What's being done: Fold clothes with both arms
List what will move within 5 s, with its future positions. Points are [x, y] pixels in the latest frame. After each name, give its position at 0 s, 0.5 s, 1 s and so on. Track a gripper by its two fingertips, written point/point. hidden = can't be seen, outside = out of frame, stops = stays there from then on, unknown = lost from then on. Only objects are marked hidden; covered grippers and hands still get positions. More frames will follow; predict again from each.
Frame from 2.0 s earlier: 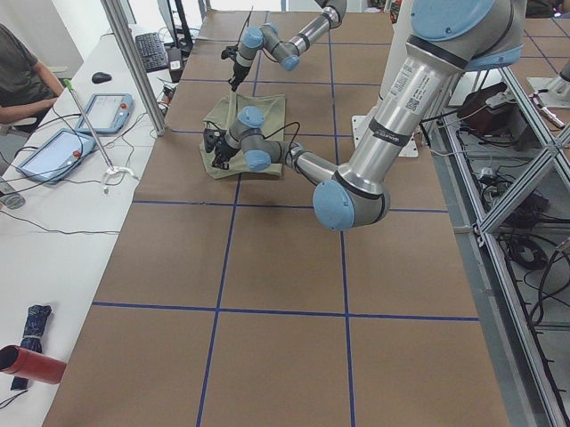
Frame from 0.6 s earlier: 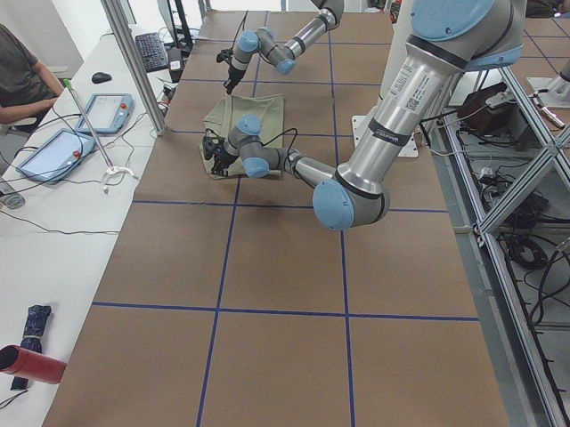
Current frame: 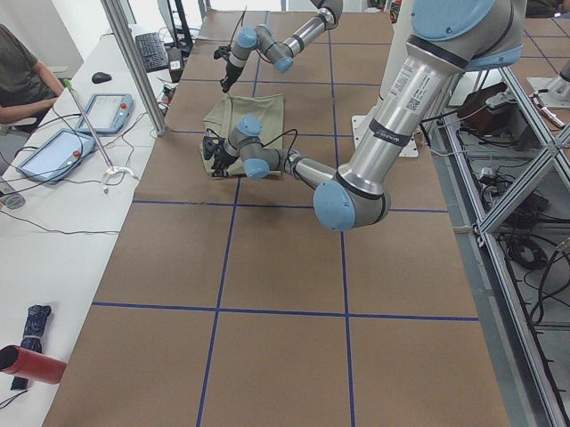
olive green shirt: [244, 135] [244, 135] [244, 135] [244, 135] [245, 135] [247, 134] [250, 132] [261, 128] [286, 120] [310, 112] [312, 112]
robot's left gripper: [214, 176]/[213, 169] [214, 175]/[214, 168] [214, 175]/[214, 168] [214, 175]/[214, 168] [214, 176]/[214, 169] [214, 176]/[214, 169] [215, 172]/[214, 165] [226, 162]/[225, 155] [249, 149]/[248, 141] [262, 145]/[260, 137] [269, 144]/[266, 135]
robot's right gripper: [226, 93]/[228, 91] [239, 88]/[243, 86] [267, 91]/[273, 88] [276, 95]/[283, 92] [278, 97]/[284, 94] [280, 97]/[283, 96] [283, 95]/[283, 95] [306, 84]/[306, 84] [342, 83]/[342, 83] [369, 87]/[369, 87] [379, 91]/[385, 84]

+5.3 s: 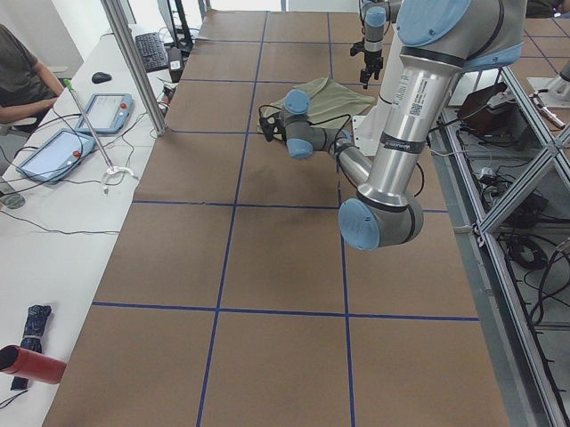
olive green shirt: [313, 111] [313, 112] [313, 112] [313, 112] [313, 112] [312, 112] [309, 114] [295, 121] [276, 131] [267, 136] [265, 136]
robot's left gripper: [282, 142]/[279, 133] [312, 149]/[307, 140] [315, 154]/[310, 146] [311, 155]/[306, 146] [308, 156]/[304, 147] [307, 158]/[302, 149] [298, 154]/[298, 154] [253, 152]/[252, 151] [211, 148]/[210, 147] [204, 144]/[203, 140] [228, 141]/[227, 134]
robot's right gripper: [367, 90]/[377, 81] [322, 83]/[333, 78] [300, 80]/[310, 75] [298, 80]/[309, 75] [298, 81]/[309, 75] [298, 81]/[309, 76] [298, 81]/[309, 76] [298, 81]/[309, 76] [298, 81]/[309, 76] [294, 84]/[305, 80] [293, 103]/[301, 95]

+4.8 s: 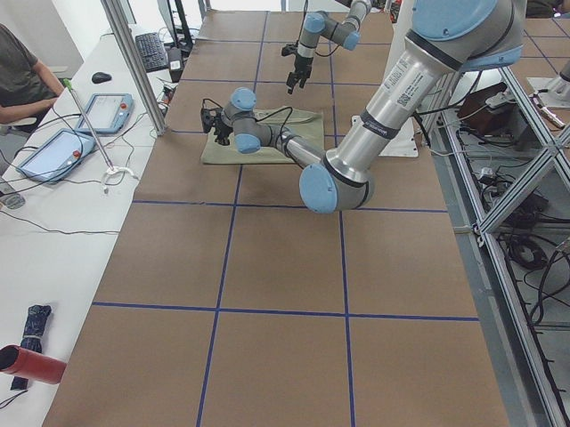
robot's left gripper: [215, 142]/[214, 135] [232, 141]/[231, 134] [234, 144]/[233, 137] [234, 146]/[233, 139] [235, 146]/[233, 139] [235, 146]/[233, 139] [235, 144]/[234, 136] [239, 144]/[238, 137] stops
robot's right gripper: [292, 93]/[302, 88] [298, 111]/[302, 100] [306, 120]/[304, 107] [311, 124]/[307, 111] [313, 121]/[309, 108] [311, 106]/[306, 93] [309, 104]/[304, 91] [297, 117]/[293, 104] [294, 123]/[290, 109] [289, 111]/[286, 97] [291, 92]/[286, 79]

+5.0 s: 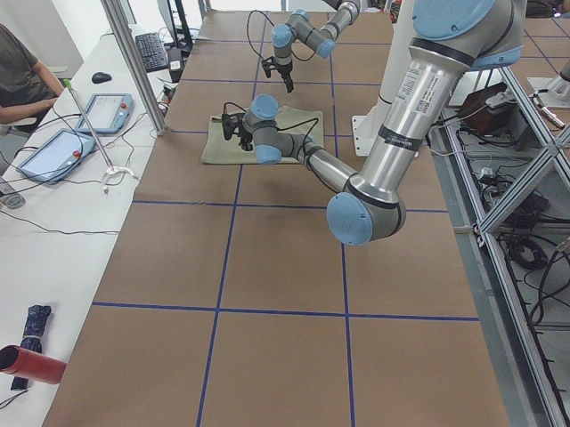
robot's right gripper: [291, 93]/[285, 80] [270, 104]/[266, 91] [248, 115]/[244, 101] [240, 119]/[237, 105] [234, 112]/[231, 98] [234, 106]/[232, 93] [261, 108]/[264, 97] [290, 109]/[299, 102] [308, 114]/[318, 108] [314, 116]/[324, 111] [316, 117]/[321, 114]

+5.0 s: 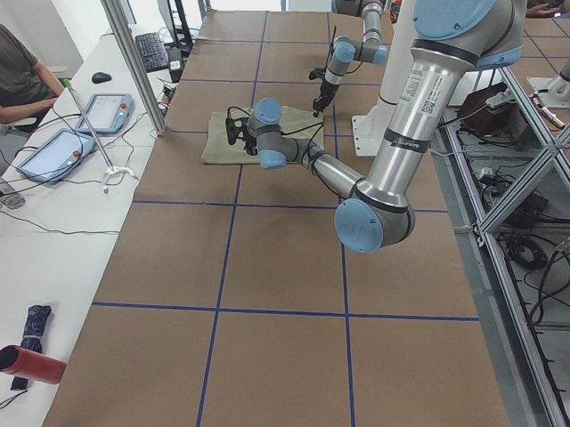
robot's left gripper: [246, 149]/[245, 141] [246, 148]/[245, 140] [246, 147]/[245, 139] [246, 147]/[245, 139] [256, 147]/[254, 138] [294, 144]/[289, 136] [321, 153]/[316, 146] [325, 159]/[320, 151] [327, 159]/[322, 152] [330, 159]/[326, 152] [327, 154]/[327, 154]

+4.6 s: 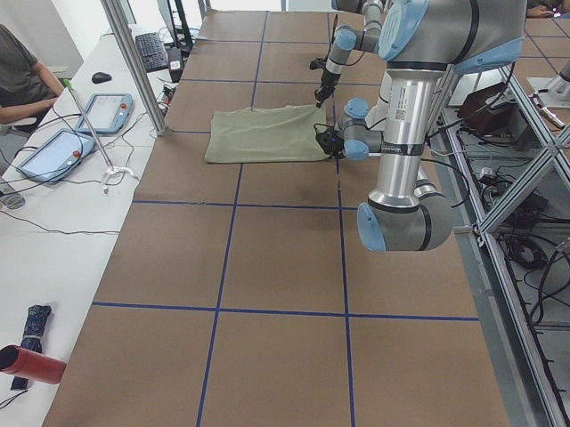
robot's left gripper: [330, 158]/[326, 152] [326, 153]/[326, 153] [331, 145]/[331, 145] [346, 125]/[345, 124] [316, 105]/[315, 105] [275, 116]/[274, 115] [261, 126]/[261, 125] [250, 132]/[250, 131] [229, 150]/[227, 144] [211, 161]/[209, 153] [215, 170]/[216, 162]
robot's right gripper: [319, 108]/[319, 107] [319, 108]/[320, 107] [324, 103]/[324, 103] [334, 93]/[334, 93] [313, 86]/[314, 86] [280, 87]/[281, 87] [262, 96]/[262, 96] [255, 100]/[256, 99] [242, 107]/[243, 106] [223, 91]/[232, 86] [232, 64]/[239, 58]

